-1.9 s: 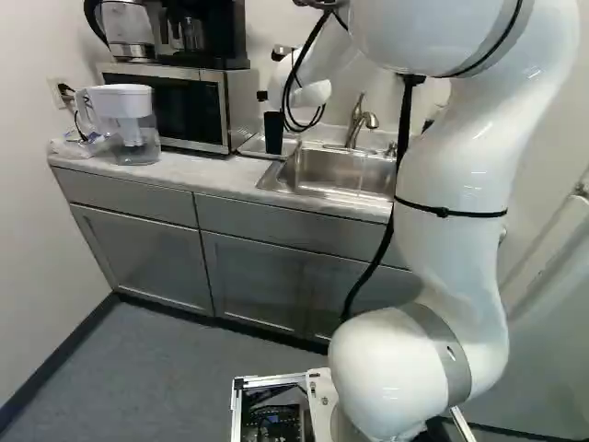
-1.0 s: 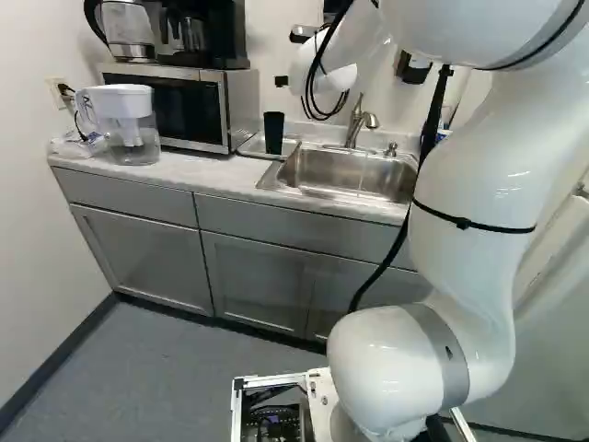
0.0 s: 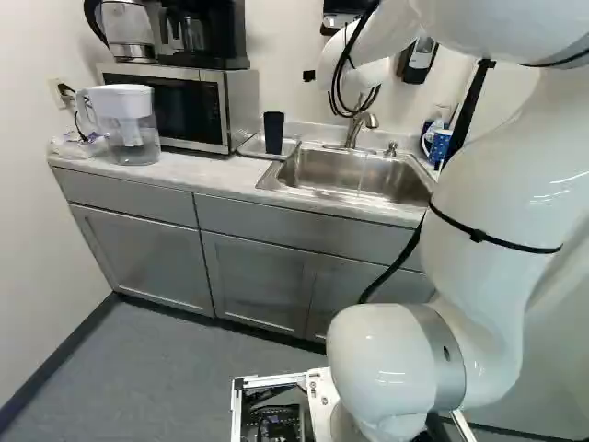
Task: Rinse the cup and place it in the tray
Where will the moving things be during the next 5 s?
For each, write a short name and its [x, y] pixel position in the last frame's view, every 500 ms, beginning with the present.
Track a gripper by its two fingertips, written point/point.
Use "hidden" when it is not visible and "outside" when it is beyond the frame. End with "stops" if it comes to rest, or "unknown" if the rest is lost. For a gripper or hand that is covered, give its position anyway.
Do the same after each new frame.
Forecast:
robot gripper: [314, 79]/[353, 85] [326, 80]/[365, 85] [333, 81]/[373, 86] [336, 78]/[376, 84] [338, 74]/[378, 79] [338, 74]/[377, 79] [337, 75]/[376, 80] [335, 76]/[375, 82] [333, 81]/[373, 86] [330, 85]/[372, 90] [329, 86]/[370, 91]

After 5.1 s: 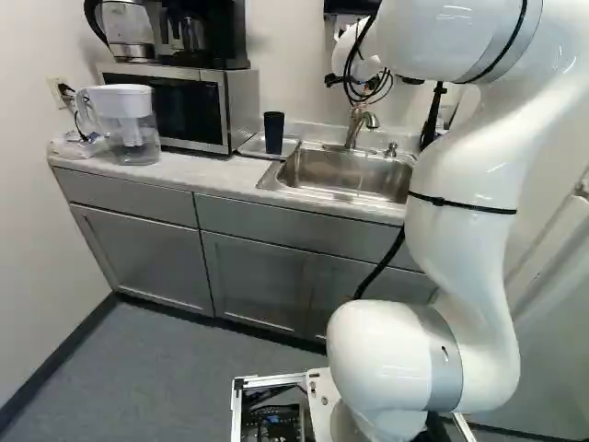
robot gripper: [329, 87]/[370, 91] [329, 87]/[370, 91] [328, 88]/[369, 93] [326, 91]/[368, 95] [324, 92]/[366, 96] [319, 89]/[362, 94] [316, 93]/[359, 97] [321, 108]/[364, 113] [328, 126]/[372, 128] [333, 133]/[378, 135] [334, 134]/[380, 136]

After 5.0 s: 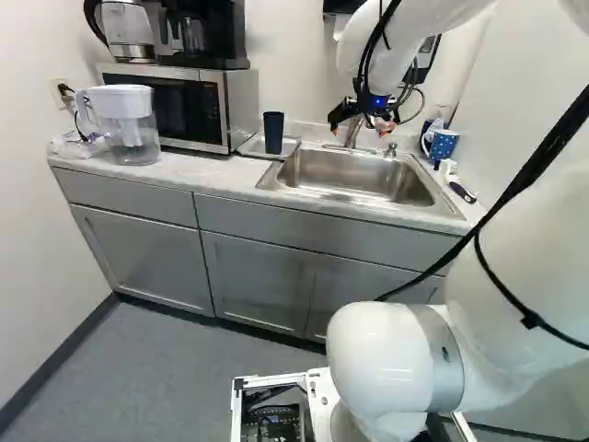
robot gripper: [334, 134]/[380, 136] [334, 134]/[380, 136] [334, 134]/[380, 136] [334, 134]/[380, 136] [334, 134]/[380, 136] [334, 134]/[380, 136] [333, 136]/[379, 138] [331, 139]/[377, 141] [325, 146]/[370, 154] [317, 157]/[360, 173] [309, 172]/[350, 197]

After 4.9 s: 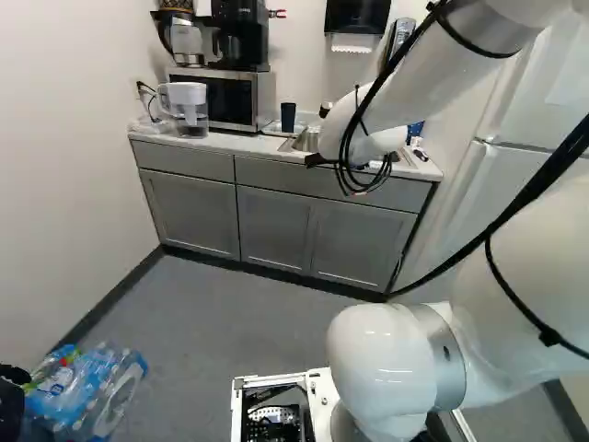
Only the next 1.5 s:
robot gripper: [309, 168]/[351, 193] [309, 184]/[348, 214] [308, 200]/[346, 234] [307, 209]/[344, 247]

